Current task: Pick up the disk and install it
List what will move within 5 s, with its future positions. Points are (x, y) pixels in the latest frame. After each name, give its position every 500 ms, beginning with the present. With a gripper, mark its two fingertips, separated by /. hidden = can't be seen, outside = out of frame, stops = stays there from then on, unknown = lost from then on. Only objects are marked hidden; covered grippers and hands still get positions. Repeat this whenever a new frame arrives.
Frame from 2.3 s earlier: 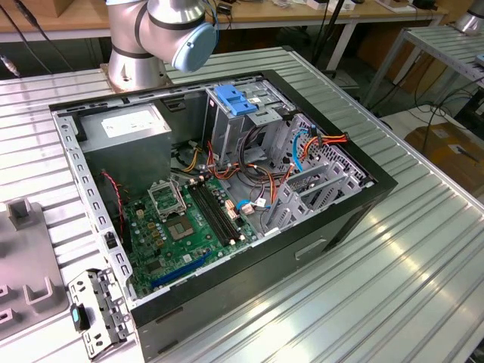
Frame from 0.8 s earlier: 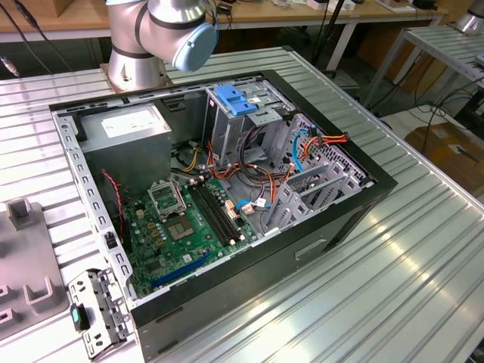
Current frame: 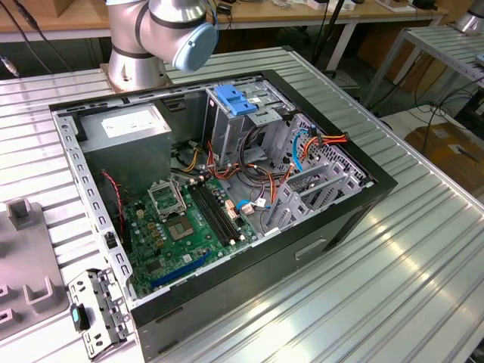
hard disk in blue caddy: hidden hidden hidden hidden hidden hidden hidden hidden hidden (5, 87) (12, 61)

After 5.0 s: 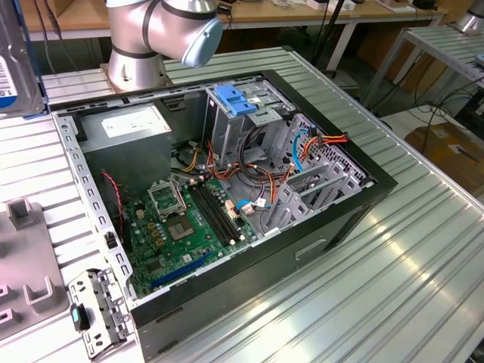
hard disk in blue caddy: (12, 61) (23, 55) (33, 51) (51, 50) (72, 48) (94, 47) (112, 45) (127, 44) (135, 49) (142, 54) (147, 59)
gripper: outside outside outside (5, 8)/(9, 21) (33, 6)/(39, 19) (59, 5)/(66, 18) (82, 4)/(90, 16) (95, 5)/(104, 17) (103, 9)/(111, 21) (109, 20)/(118, 32) (115, 26)/(124, 38)

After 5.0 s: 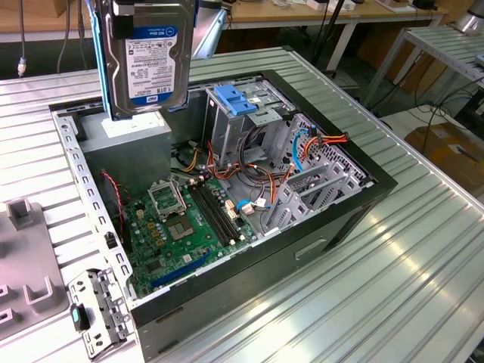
hard disk in blue caddy: (147, 59) (156, 65) (165, 72) (172, 78) (174, 79) (174, 80) (174, 80) (176, 82) stops
gripper: (115, 26)/(124, 38) (123, 34)/(132, 47) (137, 42)/(147, 54) (145, 51)/(155, 64) (145, 51)/(155, 64) (145, 51)/(155, 64) (146, 52)/(156, 65) (148, 54)/(157, 67) (149, 57)/(160, 70) stops

